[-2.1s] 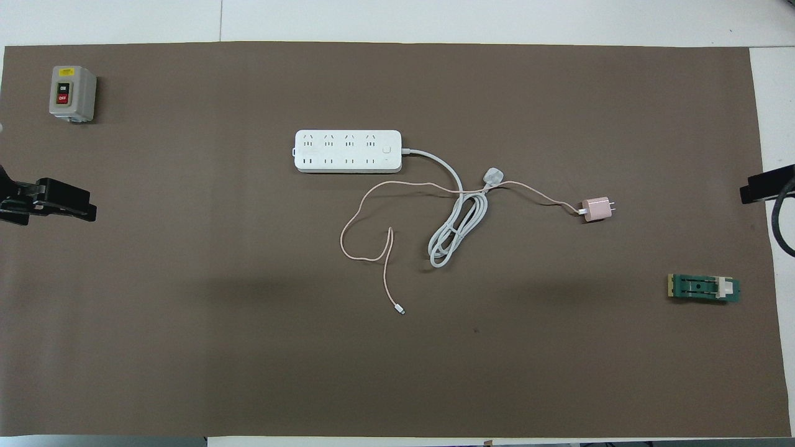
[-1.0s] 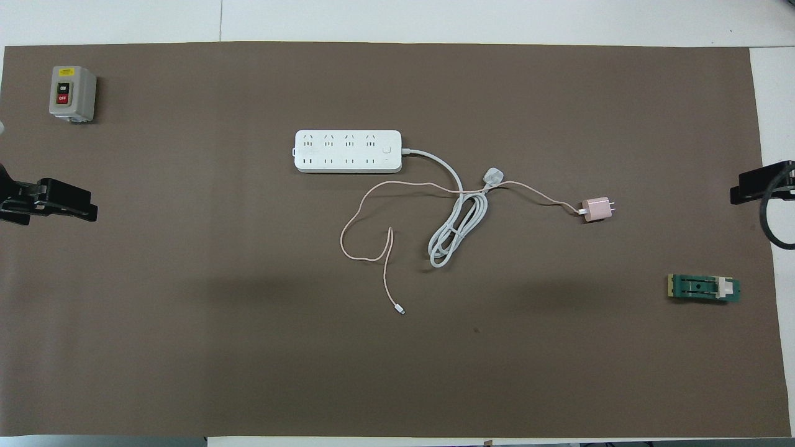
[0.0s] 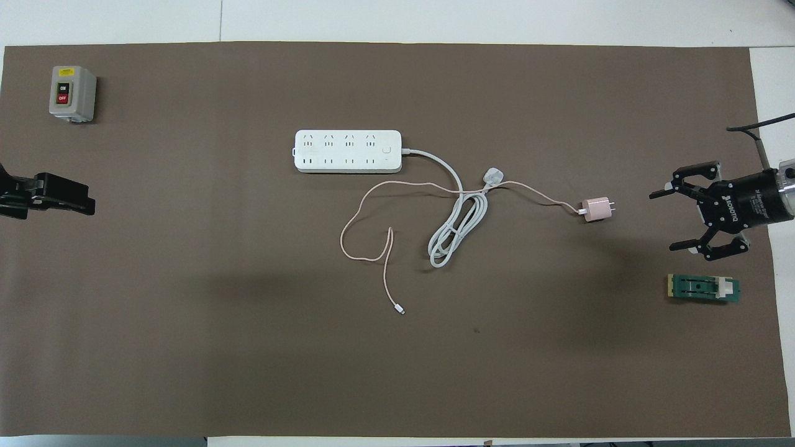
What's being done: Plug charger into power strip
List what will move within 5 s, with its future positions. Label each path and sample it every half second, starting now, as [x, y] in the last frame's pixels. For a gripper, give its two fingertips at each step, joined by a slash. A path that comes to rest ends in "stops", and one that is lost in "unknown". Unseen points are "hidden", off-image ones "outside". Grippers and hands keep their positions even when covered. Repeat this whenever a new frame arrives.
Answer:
pink charger: [598, 209] [598, 209] [598, 209] [598, 209] [597, 211] [593, 208] [557, 184] [477, 170] [387, 183] [350, 192] [341, 188]
robot's left gripper: [87, 207]/[23, 212] [92, 188]/[27, 191] [119, 191]/[60, 194] [161, 189]/[121, 203] [234, 183]/[215, 202] [297, 169]/[292, 190] [317, 168]/[317, 186] [321, 175]/[328, 192] stops
robot's right gripper: [671, 244]/[651, 197] [631, 240]/[620, 196] [605, 234]/[597, 191] [604, 233]/[597, 192] [596, 222]/[593, 200] [595, 220]/[591, 197] [557, 197]/[553, 171] [479, 185]/[478, 158] [390, 200]/[390, 172] [350, 213]/[351, 185] [343, 204]/[344, 175]

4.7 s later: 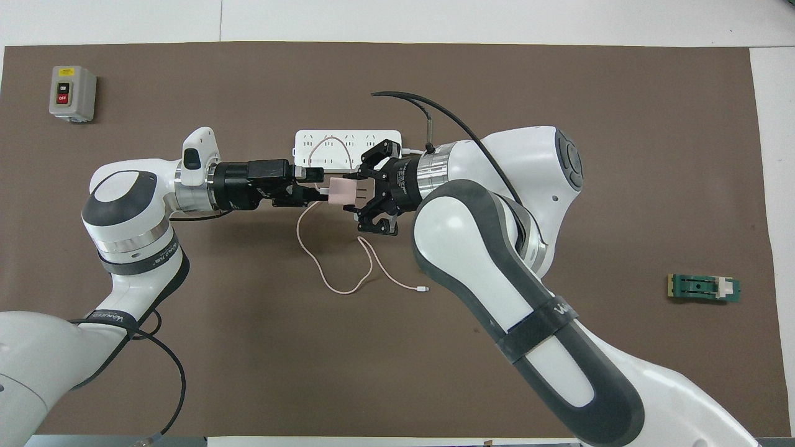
pink charger: [343, 190] [339, 187] [338, 186] [338, 186] [337, 185] [335, 184] [335, 184] [335, 185] [330, 179] [295, 172] [233, 192]
robot's left gripper: [321, 173]/[330, 191] [324, 179]/[332, 195] [321, 176]/[330, 190] [318, 170]/[328, 184] [317, 167]/[325, 180] [318, 166]/[326, 180] [323, 168]/[330, 180] [331, 172]/[334, 177] [327, 168]/[329, 173] [295, 158]/[292, 164] [230, 178]/[221, 183]
robot's right gripper: [347, 208]/[348, 180] [342, 204]/[343, 176] [341, 205]/[342, 176] [341, 205]/[342, 176] [341, 204]/[342, 176] [339, 202]/[340, 173] [339, 202]/[340, 173] [339, 202]/[340, 173] [334, 214]/[339, 161] [356, 195]/[364, 142] [456, 168]/[459, 113]

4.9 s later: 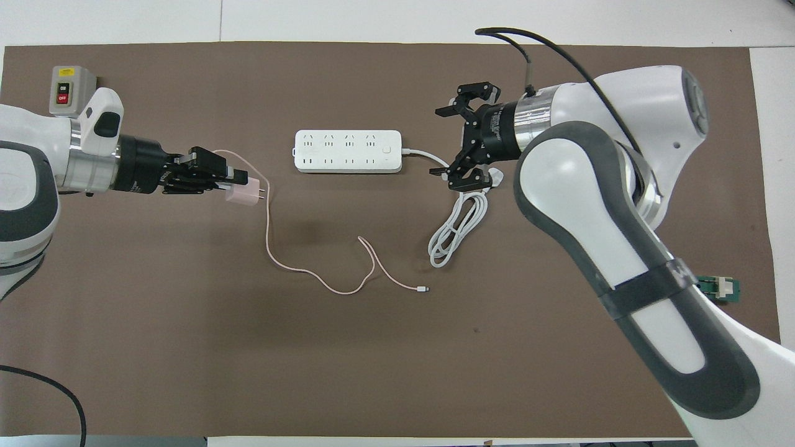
pink charger: [244, 191] [183, 196] [160, 188] [165, 183] [198, 172] [252, 145] [281, 140] [290, 145] [296, 145] stops
robot's left gripper: [242, 177]/[234, 183] [184, 182]/[171, 188] [147, 171]/[132, 181] [154, 169]/[140, 183] [194, 160]/[187, 177] [245, 133]/[243, 149] [273, 133]/[272, 148] [278, 135]/[278, 150] [288, 138]/[288, 152] stops
robot's right gripper: [436, 169]/[442, 115] [547, 182]/[531, 130] [655, 191]/[611, 161] [733, 187]/[673, 179] outside/[730, 201] outside/[739, 194] outside/[731, 207] stops

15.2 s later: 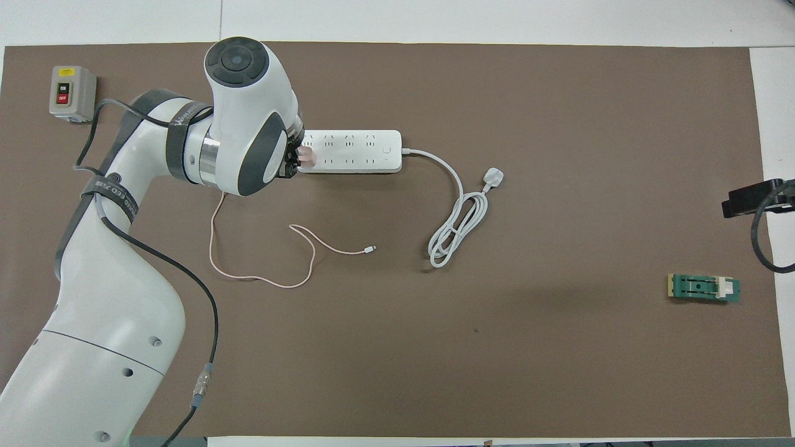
robot's left gripper: [296, 148]/[295, 162] [297, 149]/[297, 163] [298, 150]/[297, 164] [298, 150]/[297, 164] [298, 150]/[297, 164] [298, 150]/[297, 164] [283, 127]/[284, 169] [236, 105]/[221, 156] [133, 114]/[86, 151] [65, 166]/outside [62, 181]/outside

